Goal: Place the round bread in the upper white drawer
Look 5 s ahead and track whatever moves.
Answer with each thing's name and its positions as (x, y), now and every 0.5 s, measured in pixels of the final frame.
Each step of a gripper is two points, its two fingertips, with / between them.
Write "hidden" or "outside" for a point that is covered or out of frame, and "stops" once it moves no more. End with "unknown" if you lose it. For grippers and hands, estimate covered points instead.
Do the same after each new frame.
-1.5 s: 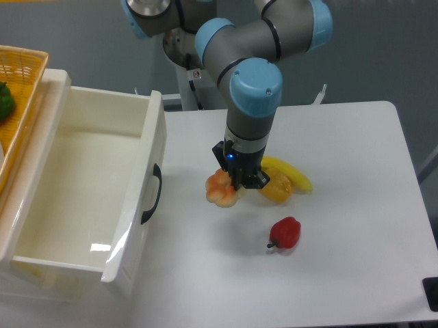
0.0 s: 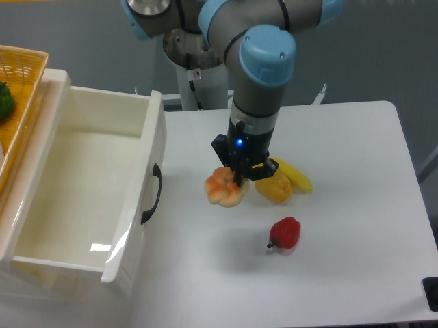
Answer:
round bread: (227, 187) (204, 177) (182, 163) (149, 148) (116, 146) (100, 147) (88, 152) (83, 154) (84, 157) (106, 179) (104, 178)
gripper: (238, 182)/(238, 182) (218, 171)/(218, 171) (198, 155)/(198, 155) (162, 139)/(162, 139) (128, 140)/(128, 140) (114, 142)/(114, 142) (102, 148)/(102, 148) (98, 153)/(91, 148) (100, 153)/(90, 147) (101, 154)/(88, 145) (101, 151)/(85, 141)

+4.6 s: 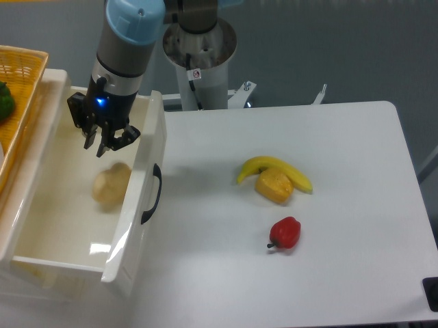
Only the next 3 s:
round bread: (112, 184) (101, 176) stops
gripper: (101, 154)/(88, 145) (101, 151)/(85, 141) (130, 156)/(104, 141) (186, 156)/(143, 137) (213, 154)/(173, 136) (249, 157)/(211, 140) (256, 166)/(220, 148)

